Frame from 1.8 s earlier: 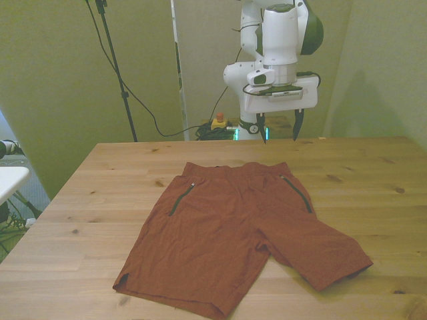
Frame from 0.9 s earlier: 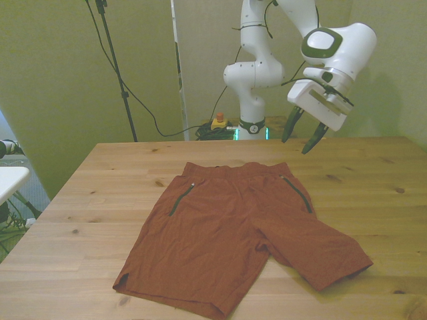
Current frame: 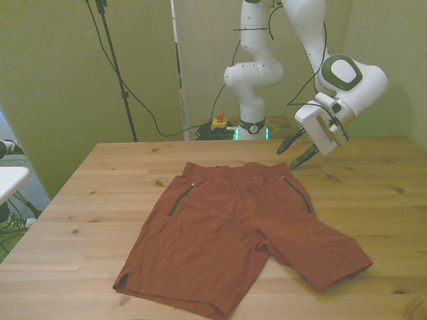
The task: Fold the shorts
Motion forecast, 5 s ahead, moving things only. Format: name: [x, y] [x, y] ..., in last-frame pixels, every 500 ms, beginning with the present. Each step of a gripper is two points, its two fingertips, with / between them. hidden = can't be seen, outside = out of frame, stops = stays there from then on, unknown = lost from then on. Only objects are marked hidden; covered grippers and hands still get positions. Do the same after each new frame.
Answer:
rust-orange shorts: [236, 234] [236, 234] [236, 234] [236, 234] [237, 233] [240, 230] [237, 229] [233, 228] [229, 227] [225, 226] [220, 225]
gripper: [280, 152]/[292, 165] [272, 156]/[282, 169] [276, 160]/[285, 171] [280, 165]/[285, 170] [283, 168]/[284, 169] [287, 150]/[287, 150] [267, 146]/[267, 146] [253, 138]/[253, 138] [240, 137]/[240, 137] [225, 138]/[225, 138] [206, 140]/[206, 140]

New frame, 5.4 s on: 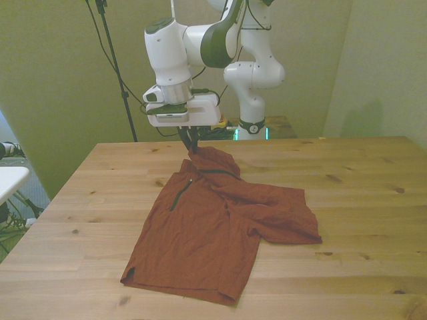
gripper: [193, 150]/[193, 150] [182, 155]/[187, 155] [170, 141]/[187, 143] [233, 138]/[258, 145] [270, 152]/[286, 166] [280, 169]/[292, 180] [273, 174]/[287, 186] [268, 183]/[287, 189] [268, 177]/[288, 183] [258, 181]/[278, 186] [259, 183]/[279, 188]

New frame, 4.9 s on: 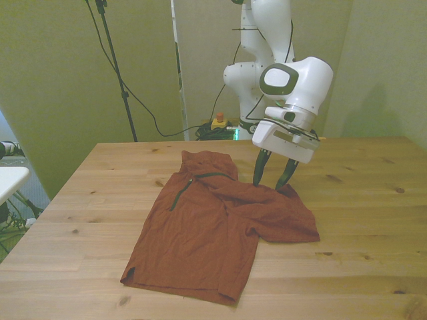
rust-orange shorts: [211, 223] [211, 223] [211, 223] [211, 223] [211, 223] [211, 224] [211, 224] [208, 225] [204, 226] [200, 229] [194, 235]
gripper: [257, 183]/[278, 188] [269, 181]/[287, 185] [255, 186]/[275, 191] [255, 188]/[276, 194] [259, 191]/[274, 195] [263, 194]/[268, 196] [265, 194]/[265, 194] [248, 178]/[248, 178] [219, 174]/[219, 174] [202, 185]/[202, 185] [176, 196]/[176, 196]

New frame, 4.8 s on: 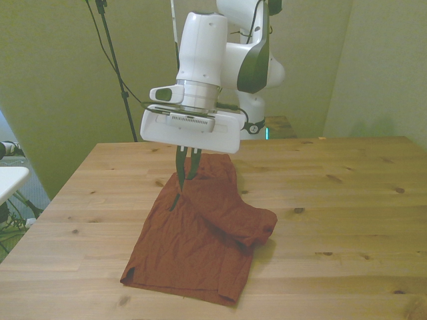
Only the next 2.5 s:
rust-orange shorts: [197, 233] [189, 239] [175, 241] [172, 242] stops
gripper: [184, 189]/[184, 189] [168, 198]/[168, 198] [143, 193]/[143, 193] [122, 199]/[134, 201] [157, 180]/[182, 184] [210, 133]/[241, 132]

